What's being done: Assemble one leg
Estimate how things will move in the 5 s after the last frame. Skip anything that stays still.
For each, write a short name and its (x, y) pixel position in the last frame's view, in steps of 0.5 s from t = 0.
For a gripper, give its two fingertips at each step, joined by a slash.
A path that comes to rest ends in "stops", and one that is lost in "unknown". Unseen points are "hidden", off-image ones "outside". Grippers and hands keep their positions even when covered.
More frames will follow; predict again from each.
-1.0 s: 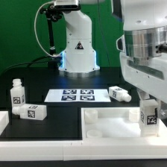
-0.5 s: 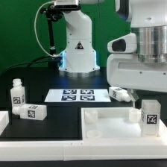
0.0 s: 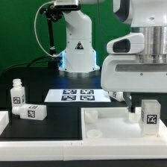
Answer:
gripper: (136, 112)/outside (144, 112)/(161, 113) (146, 112)/(156, 116) (151, 111)/(157, 116) (138, 112)/(166, 116) (133, 114)/(166, 115) (141, 116)/(163, 117) (145, 114)/(157, 118) (152, 113)/(157, 118) (142, 110)/(165, 116) (136, 112)/outside

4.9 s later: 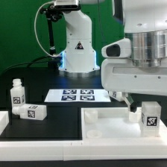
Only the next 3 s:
gripper: (137, 111)/outside (135, 116)/outside (143, 115)/(158, 116) (143, 113)/(152, 117) (144, 113)/(149, 117) (148, 112)/(146, 117) (151, 107)/(146, 118)

